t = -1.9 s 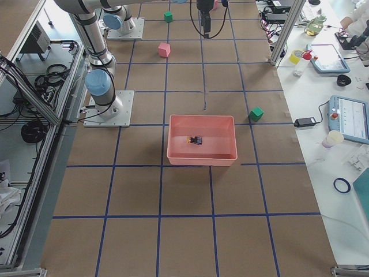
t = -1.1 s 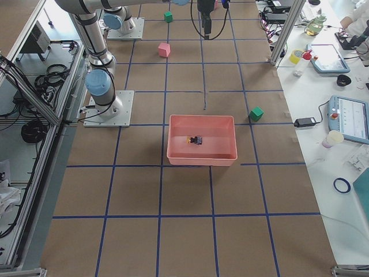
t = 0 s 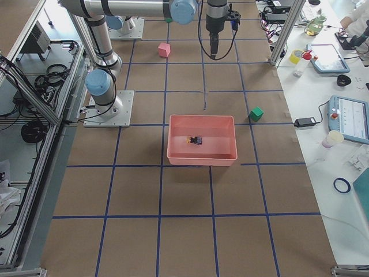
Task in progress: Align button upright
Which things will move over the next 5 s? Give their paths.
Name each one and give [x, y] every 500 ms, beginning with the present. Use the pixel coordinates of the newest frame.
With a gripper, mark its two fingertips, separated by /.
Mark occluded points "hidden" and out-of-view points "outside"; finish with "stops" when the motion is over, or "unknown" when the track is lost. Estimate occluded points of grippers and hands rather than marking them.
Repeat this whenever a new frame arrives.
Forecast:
robot's right gripper: [212, 45]/[213, 57] [219, 82]/[219, 97] [216, 109]/[216, 124] [214, 117]/[213, 133] [214, 119]/[213, 135] [212, 124]/[211, 140] [207, 127]/[207, 142] [206, 128]/[206, 143] [203, 129]/[203, 143] stops

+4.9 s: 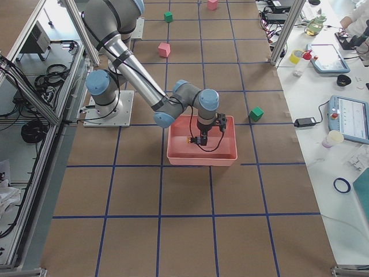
yellow-capped black push button: [195, 140] [195, 140] [195, 140] [195, 140] [195, 141] [194, 141] [194, 142] [198, 143] [206, 130] [209, 96] [210, 58]
robot's right gripper: [202, 130]/[202, 144] [202, 130]/[202, 145] [201, 130]/[201, 145] [199, 131]/[199, 145] [199, 132]/[199, 145] [198, 135]/[198, 146] [197, 139]/[197, 145] [200, 139]/[201, 146] [209, 127]/[210, 134] [219, 88]/[221, 93] [215, 55]/[215, 60]

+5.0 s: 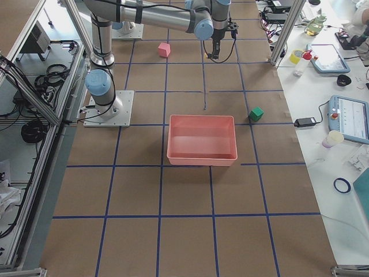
yellow-capped black push button: [210, 56] [208, 57] [205, 57] [203, 58] stops
robot's left gripper: outside outside outside outside outside outside outside outside/[204, 1] [204, 13]/[204, 21] [200, 32]/[200, 40] [201, 45]/[201, 53]
robot's right gripper: [215, 54]/[215, 59] [208, 48]/[208, 52] [207, 52]/[207, 56] [206, 55]/[206, 59] [204, 56]/[205, 60] [204, 51]/[205, 58] [208, 45]/[210, 55] [206, 49]/[207, 60] [197, 36]/[198, 48] [198, 32]/[200, 44] [198, 30]/[200, 42]

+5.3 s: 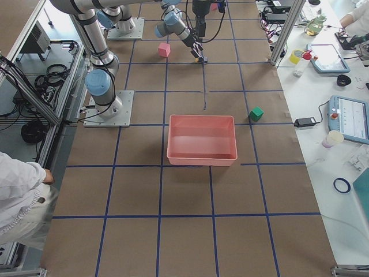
yellow-capped black push button: [201, 59] [201, 60] [201, 60] [201, 60] [201, 61] [205, 57] [209, 53] [208, 50] [206, 50] [204, 52] [202, 52]
robot's left gripper: [203, 50]/[203, 59] [202, 55]/[201, 63] [202, 59]/[201, 64] [200, 59]/[200, 64] [200, 58]/[200, 64] [201, 60]/[200, 63] [207, 55]/[207, 58] [206, 49]/[208, 51] [203, 51]/[207, 53] [203, 53]/[208, 54] [200, 52]/[204, 53]

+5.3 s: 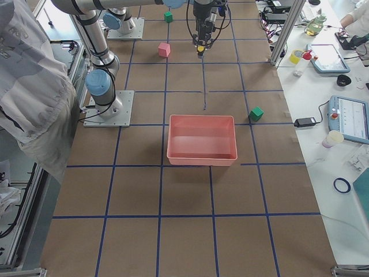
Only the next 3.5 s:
robot's left gripper: [198, 53]/[203, 54] [199, 55]/[204, 57] [200, 57]/[204, 59] [199, 56]/[207, 58] [203, 44]/[216, 46] [202, 23]/[215, 24] outside/[199, 1] outside

